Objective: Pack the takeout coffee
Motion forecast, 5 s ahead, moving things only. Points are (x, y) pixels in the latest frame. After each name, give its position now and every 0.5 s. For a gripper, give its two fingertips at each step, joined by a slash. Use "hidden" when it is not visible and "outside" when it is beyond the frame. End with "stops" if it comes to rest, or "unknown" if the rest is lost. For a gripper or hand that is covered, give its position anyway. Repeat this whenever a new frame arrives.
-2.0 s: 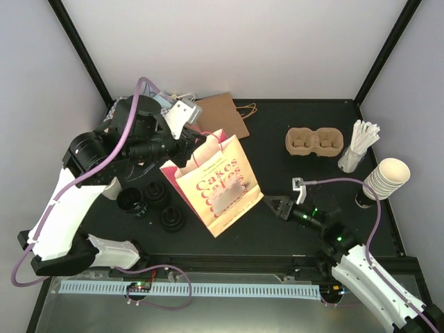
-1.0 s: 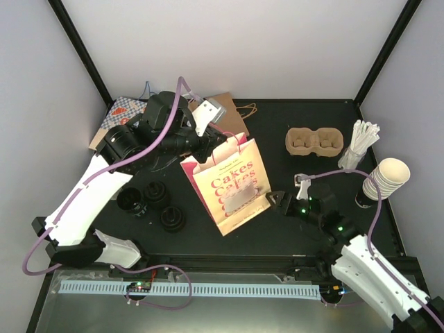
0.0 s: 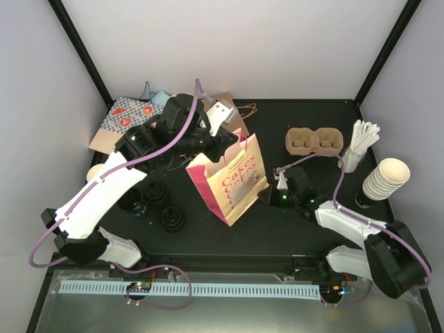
pink and tan paper bag: (228, 178) (236, 180) (239, 182) (239, 182) (239, 182) (239, 182) (239, 182) (239, 182) (239, 182) (241, 182) (243, 180)
robot's left gripper: (236, 139)/(236, 139) (248, 146)/(254, 150) (231, 136)/(252, 153) (188, 124)/(215, 142) (169, 142)/(197, 154) (169, 148)/(197, 160) (161, 169)/(185, 173) (190, 178)/(190, 178) (208, 200)/(208, 200) (219, 208)/(219, 208) (219, 207)/(219, 207)
robot's right gripper: (258, 194)/(258, 194) (254, 190)/(254, 190) (260, 192)/(262, 192) (269, 189)/(271, 189) (276, 182)/(279, 182) (282, 180)/(285, 180) (285, 184)/(289, 184) (274, 190)/(276, 190) (264, 190)/(264, 190) (258, 185)/(258, 185) (263, 175)/(263, 175)

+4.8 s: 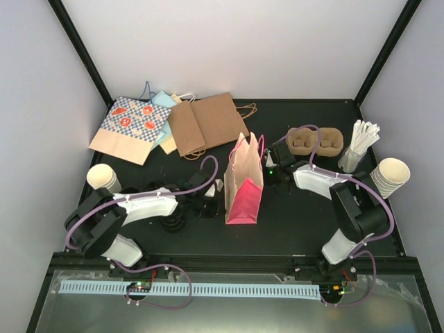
robot's left gripper: (224, 212)/(224, 212) (208, 191)/(209, 191) (194, 183)/(200, 185) (190, 180)/(197, 183) stops
robot's right gripper: (255, 177)/(255, 177) (279, 160)/(281, 160) (291, 143)/(302, 144) (286, 142)/(296, 142) (288, 143)/(297, 142) (289, 143)/(295, 143) (290, 142)/(295, 142) (289, 141)/(294, 141) (290, 142)/(291, 142) (291, 140)/(292, 140) (293, 140)/(294, 139)

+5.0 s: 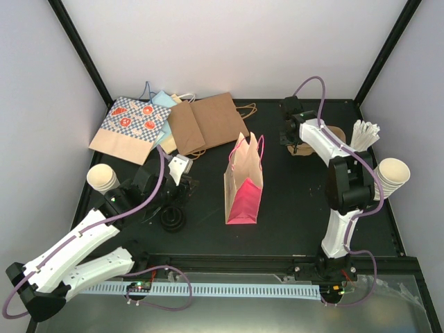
robot's right gripper: (293, 140)/(294, 140) (293, 136)/(295, 136) (295, 136)/(297, 136) (296, 134)/(299, 133) (293, 134)/(298, 134) (290, 137)/(295, 136) (290, 137)/(295, 136) (291, 136)/(296, 135) (290, 138)/(296, 137) (295, 138)/(298, 137) (301, 131)/(301, 131)

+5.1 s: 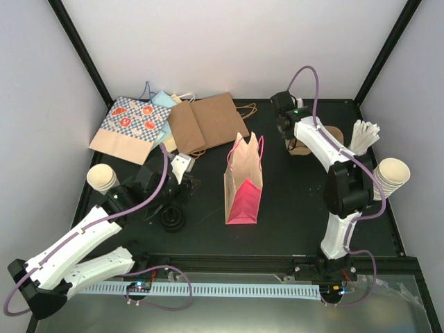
brown pulp cup carrier: (314, 139) (316, 133) (317, 143) (310, 180) (297, 202) (297, 202) (297, 202) (297, 201) stops
brown pulp cup carrier: (314, 140) (316, 135) (317, 146) (310, 184) (297, 203) (297, 203) (297, 203) (297, 202) stops
robot's right gripper: (302, 128)/(302, 128) (313, 121)/(313, 121) (312, 133)/(312, 133) (314, 169)/(314, 169) (278, 182)/(297, 180) (288, 188)/(308, 190) (287, 188)/(306, 191) (286, 191)/(302, 194) (291, 191)/(300, 192) (294, 186)/(303, 188) (290, 189)/(304, 192)

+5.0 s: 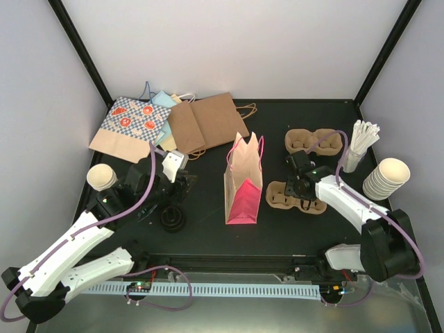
brown pulp cup carrier: (296, 198) (296, 198) (297, 195) (297, 193) (298, 185) (300, 175) (296, 177) (295, 178) (295, 174) (286, 180) (286, 180)
brown pulp cup carrier: (296, 198) (296, 198) (296, 197) (296, 196) (296, 189) (298, 180) (296, 192) (296, 208) stops
robot's left gripper: (187, 174)/(196, 178) (187, 174)/(196, 178) (186, 173)/(195, 178) (186, 173)/(195, 178) (186, 174)/(194, 178) (186, 174)/(194, 178) (186, 173)/(195, 178) (185, 173)/(194, 178) (186, 173)/(195, 178) (186, 172)/(196, 177) (197, 172)/(208, 179)
robot's right gripper: (290, 189)/(304, 192) (295, 190)/(301, 191) (292, 191)/(303, 193) (295, 194)/(300, 195) (298, 184)/(302, 185) (300, 174)/(305, 176) (297, 175)/(301, 178) (294, 179)/(295, 180) (297, 163)/(308, 168) (287, 180)/(306, 186) (281, 203)/(299, 210)

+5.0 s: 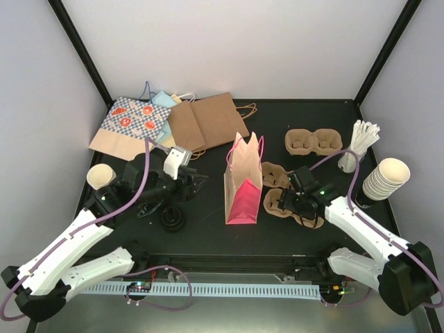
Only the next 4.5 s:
brown pulp cup carrier: (294, 208) (294, 208) (293, 208) (291, 209) (291, 208) (289, 206) (295, 190) (316, 168) (330, 149) (326, 135)
robot's left gripper: (196, 172)/(207, 179) (203, 171)/(215, 178) (204, 171)/(217, 178) (205, 171)/(218, 177) (205, 171)/(218, 177) (206, 172)/(219, 178) (212, 176)/(224, 181) (218, 170)/(234, 175) (221, 164)/(239, 166) (221, 164)/(225, 165)
robot's right gripper: (280, 202)/(299, 210) (285, 203)/(302, 210) (288, 202)/(298, 206) (286, 199)/(301, 205) (283, 204)/(296, 209) (286, 200)/(295, 204) (292, 184)/(301, 188) (313, 163)/(324, 166) (329, 143)/(341, 146) (327, 125)/(340, 125)

